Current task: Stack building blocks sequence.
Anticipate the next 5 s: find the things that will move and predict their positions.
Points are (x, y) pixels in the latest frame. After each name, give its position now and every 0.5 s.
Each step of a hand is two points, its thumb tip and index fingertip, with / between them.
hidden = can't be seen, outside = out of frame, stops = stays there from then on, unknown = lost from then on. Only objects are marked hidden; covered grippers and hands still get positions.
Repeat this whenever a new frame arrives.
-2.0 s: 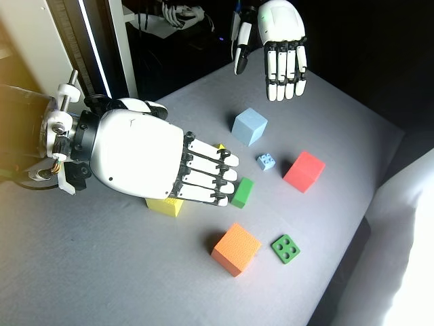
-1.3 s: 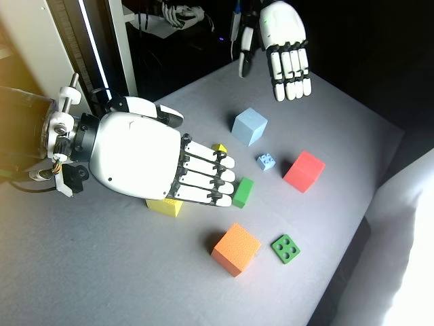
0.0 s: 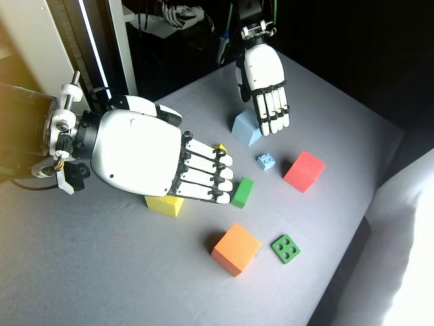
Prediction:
light blue cube: (250, 127) (250, 127) (250, 127) (249, 127) (247, 126) (254, 131) (268, 142) (286, 151) (301, 156) (311, 156) (317, 155)
left robot hand: (182, 120)/(233, 161) (182, 119)/(233, 160) (182, 118)/(233, 160) (182, 117)/(234, 158) (182, 117)/(234, 157) (182, 117)/(233, 156) (181, 116)/(233, 155) stops
right robot hand: (245, 101)/(266, 134) (244, 106)/(266, 139) (243, 111)/(266, 144) (242, 113)/(260, 144) (241, 113)/(255, 142) (250, 118)/(261, 147) (267, 126)/(277, 159) (285, 134)/(296, 169) (300, 139)/(311, 174) (310, 138)/(321, 174) (317, 138)/(327, 173)

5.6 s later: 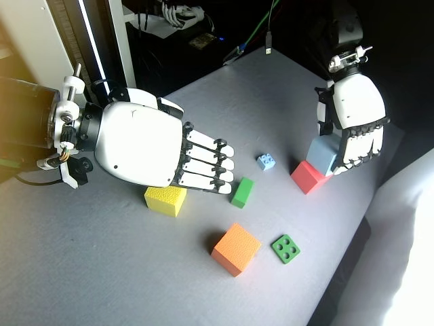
large yellow cube: (165, 198) (165, 198) (165, 198) (165, 198) (165, 198) (165, 198) (166, 199) (168, 205) stops
left robot hand: (182, 113)/(234, 151) (182, 114)/(234, 151) (182, 112)/(234, 150) (178, 120)/(233, 151) (184, 125)/(240, 156) (183, 137)/(237, 164) (177, 151)/(229, 172) (176, 154)/(233, 174) (169, 143)/(224, 165) (164, 150)/(218, 171) (161, 162)/(215, 180)
right robot hand: (325, 137)/(335, 173) (321, 141)/(330, 177) (319, 141)/(330, 177) (282, 150)/(340, 190) (283, 142)/(347, 179) (290, 134)/(357, 165) (299, 127)/(366, 152) (301, 127)/(367, 153) (297, 122)/(358, 144) (273, 109)/(324, 136) (244, 94)/(283, 129)

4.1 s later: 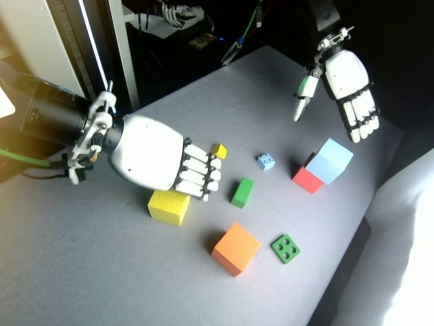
large yellow cube: (169, 206) (169, 206) (169, 206) (168, 206) (164, 204) (158, 201) (186, 188) hidden hidden hidden hidden
left robot hand: (167, 141)/(221, 163) (164, 152)/(218, 173) (160, 164)/(214, 182) (157, 173)/(212, 188) (153, 181)/(202, 191) (151, 186)/(183, 193) (178, 172)/(211, 177) (215, 186)/(248, 192) (250, 208)/(283, 215) (249, 226)/(280, 235) (254, 206)/(293, 244)
right robot hand: (296, 121)/(356, 142) (267, 106)/(316, 135) (239, 91)/(275, 128) (219, 79)/(242, 120) (214, 72)/(225, 111) stops

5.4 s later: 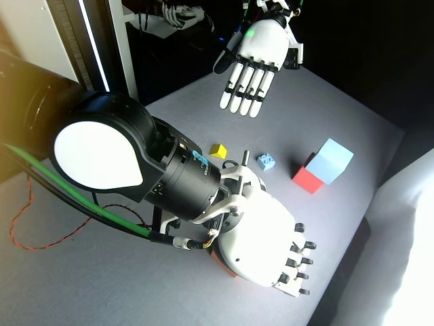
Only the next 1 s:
left robot hand: (259, 183)/(308, 249) (251, 154)/(317, 229) (192, 115)/(285, 185)
right robot hand: (216, 73)/(223, 109) (214, 72)/(222, 108) (207, 71)/(214, 110)

